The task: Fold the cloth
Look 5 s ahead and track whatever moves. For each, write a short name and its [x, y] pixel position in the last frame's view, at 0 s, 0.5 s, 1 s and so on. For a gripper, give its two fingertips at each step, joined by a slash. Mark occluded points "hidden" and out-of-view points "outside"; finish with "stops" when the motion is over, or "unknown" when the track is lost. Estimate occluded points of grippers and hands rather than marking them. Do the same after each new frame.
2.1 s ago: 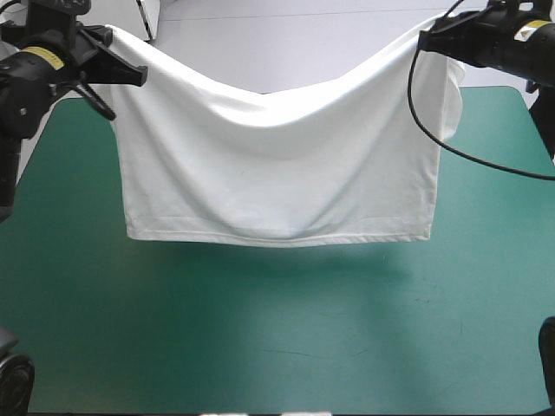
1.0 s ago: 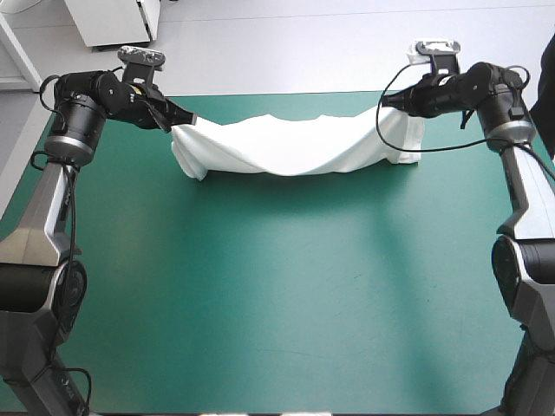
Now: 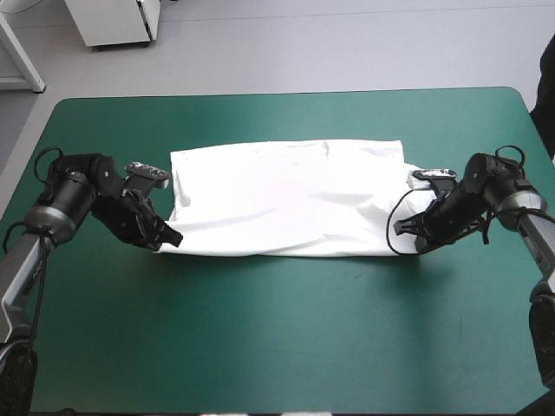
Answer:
white cloth: [295, 199] [293, 219] [290, 222] [290, 222] [290, 222] [290, 222] [290, 222] [290, 222] [287, 221] stops
left gripper: [156, 249]/[159, 245] [150, 276]/[153, 272] [136, 269]/[143, 257] [129, 241]/[135, 224] [124, 219]/[129, 199] [126, 223]/[131, 204] [130, 226]/[135, 208] [132, 226]/[137, 208] [132, 228]/[138, 209] [133, 228]/[138, 210] [138, 241]/[144, 222]
right gripper: [421, 250]/[419, 246] [427, 272]/[427, 268] [422, 272]/[431, 265] [428, 250]/[433, 239] [431, 232]/[436, 218] [425, 231]/[440, 220] [426, 234]/[440, 227] [427, 219]/[431, 216] [387, 206]/[390, 203] [359, 222]/[363, 219] [372, 227]/[373, 219]

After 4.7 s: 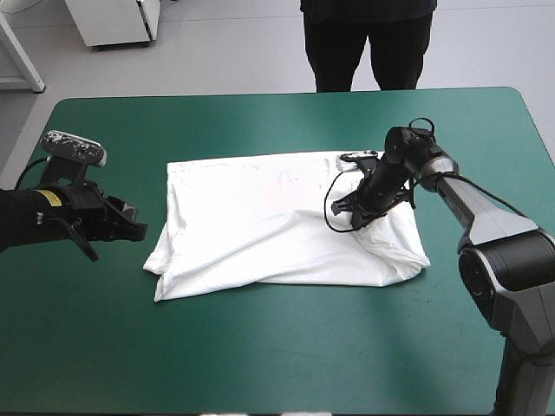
left gripper: [133, 229]/[138, 211] [143, 251]/[150, 231] [153, 274]/[162, 251] [164, 292]/[173, 267] [175, 293]/[179, 270] [170, 291]/[174, 278] [167, 290]/[171, 284] [171, 293]/[175, 288] [173, 295]/[176, 290] [169, 294]/[173, 289] [159, 287]/[162, 283]
right gripper: [356, 228]/[360, 225] [384, 226]/[383, 213] [413, 225]/[407, 201] [436, 223]/[425, 191] [436, 224]/[426, 193] [430, 235]/[424, 208] [415, 247]/[427, 230] [412, 260]/[439, 251] [407, 267]/[435, 263] [412, 269]/[430, 265] [414, 270]/[418, 266]

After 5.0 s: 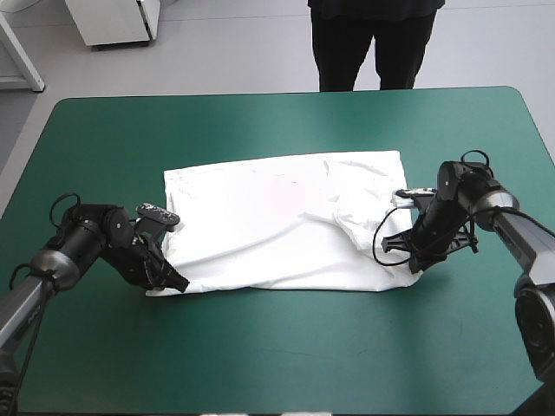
white cloth: [284, 225] [282, 229] [281, 201] [282, 203] stops
left gripper: [160, 289]/[163, 284] [147, 258]/[149, 253] [143, 219]/[144, 214] [160, 217]/[161, 213] [179, 213]/[181, 209] [211, 200]/[213, 195] [244, 190]/[246, 185] [271, 198]/[274, 193] [277, 217]/[281, 213] [278, 222]/[282, 219] [278, 224]/[281, 220]
right gripper: [414, 271]/[418, 268] [420, 239]/[423, 235] [412, 180]/[414, 176] [398, 182]/[400, 178] [394, 183]/[396, 176] [437, 180]/[435, 159] [470, 182]/[466, 150] [461, 196]/[459, 166] [428, 190]/[429, 169] [414, 182]/[423, 174] [400, 185]/[415, 187]

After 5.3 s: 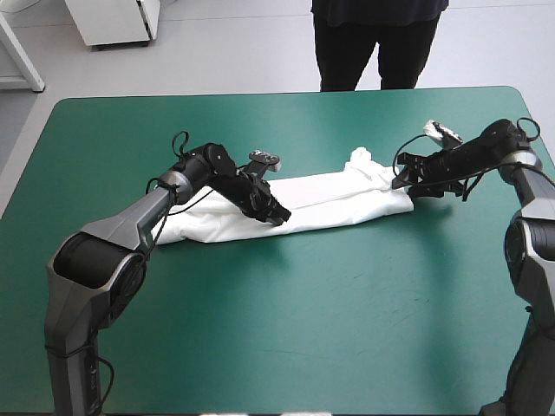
white cloth: [283, 205] [279, 205] [275, 204] [273, 195] [257, 195] [237, 199] [221, 206] [219, 211] stops
left gripper: [277, 224]/[281, 221] [277, 225]/[280, 222] [277, 224]/[280, 220] [277, 224]/[280, 220] [247, 188]/[250, 182] [211, 154]/[215, 146] [194, 165]/[197, 159] [187, 164]/[189, 159] [185, 165]/[187, 160] [184, 167]/[187, 162] [189, 168]/[173, 154]
right gripper: [393, 186]/[411, 194] [371, 183]/[386, 187] [364, 178]/[368, 175] [365, 156]/[368, 152] [316, 152]/[318, 148] [251, 160]/[252, 155] [199, 188]/[200, 183] [195, 195]/[195, 189] [219, 184]/[220, 177] [262, 180]/[271, 173] [274, 189]/[291, 184]

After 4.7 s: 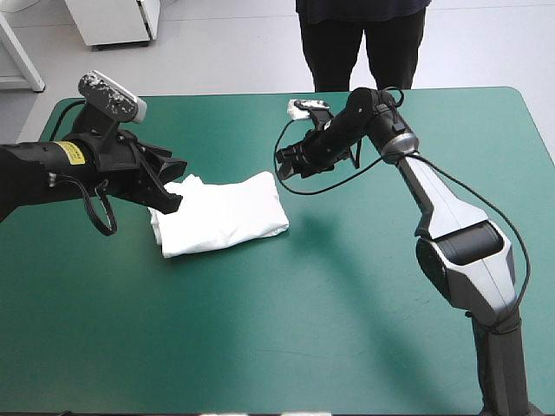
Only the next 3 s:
white cloth: [218, 214] [218, 214] [218, 214] [238, 210] [328, 192] [439, 203] [466, 208]
left gripper: [184, 168]/[187, 163] [191, 168]/[167, 150] [192, 169]/[168, 150] [189, 171]/[165, 152] [186, 173]/[161, 154] [189, 176]/[164, 155] [190, 176]/[166, 155]
right gripper: [281, 178]/[293, 172] [269, 197]/[289, 193] [262, 211]/[279, 208] [287, 209]/[292, 206] [380, 198]/[383, 195] [494, 218]/[497, 214] [520, 225]/[524, 221]

